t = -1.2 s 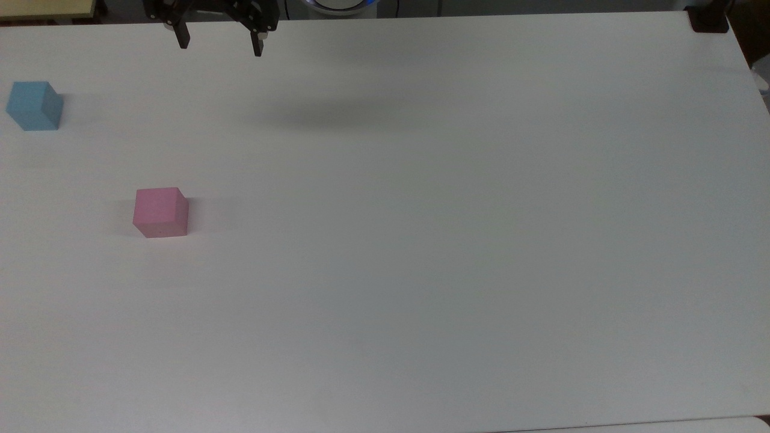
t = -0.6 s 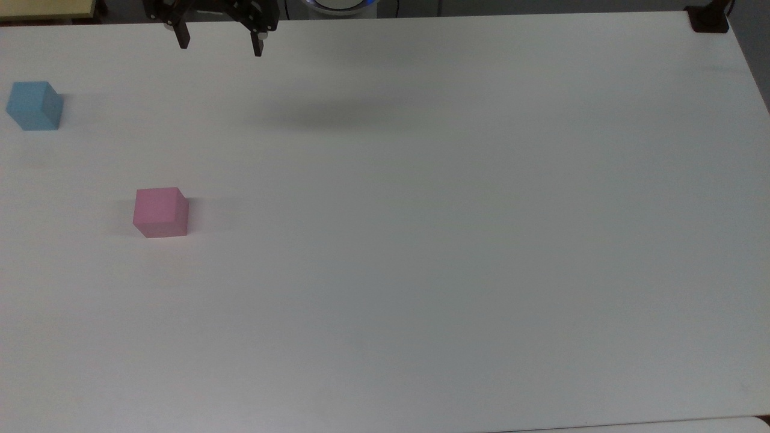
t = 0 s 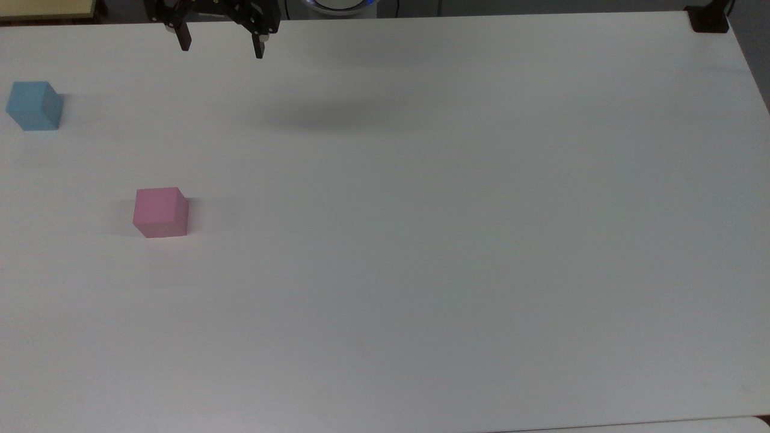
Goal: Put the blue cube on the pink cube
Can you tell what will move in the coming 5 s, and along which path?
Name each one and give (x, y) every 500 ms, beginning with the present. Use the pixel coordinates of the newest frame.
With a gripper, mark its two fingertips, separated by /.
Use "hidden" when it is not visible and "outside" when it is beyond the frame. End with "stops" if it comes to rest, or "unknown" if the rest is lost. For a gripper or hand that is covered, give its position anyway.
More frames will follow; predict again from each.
black robot gripper: (185, 49)/(259, 57) (189, 50)/(263, 57) (189, 51)/(264, 57) (167, 41)/(241, 44) (98, 24)/(171, 24) (40, 40)/(108, 40) (21, 72)/(84, 76) (2, 74)/(59, 85) (12, 93)/(65, 104) (4, 93)/(58, 105) (9, 102)/(52, 115)

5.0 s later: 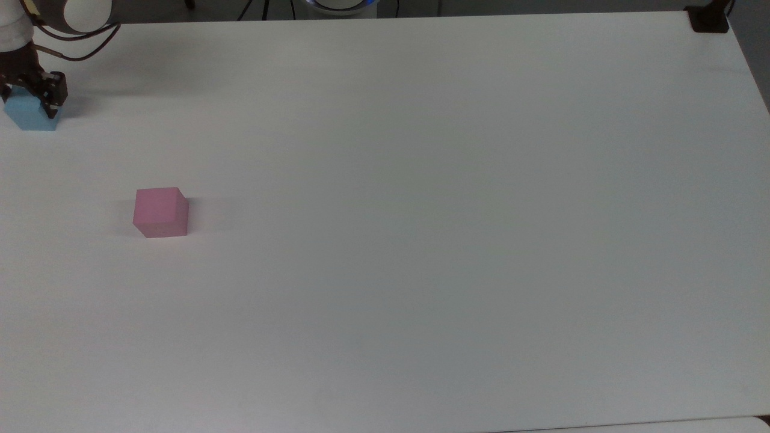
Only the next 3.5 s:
blue cube: (32, 107) (51, 98) (112, 156) (143, 195) (147, 198) stops
black robot gripper: (10, 103)/(52, 117) (25, 89)/(67, 108) (85, 145)/(128, 165) (114, 188)/(159, 203) (112, 193)/(165, 205) (101, 190)/(165, 201) (103, 147)/(168, 165) (137, 50)/(205, 70)

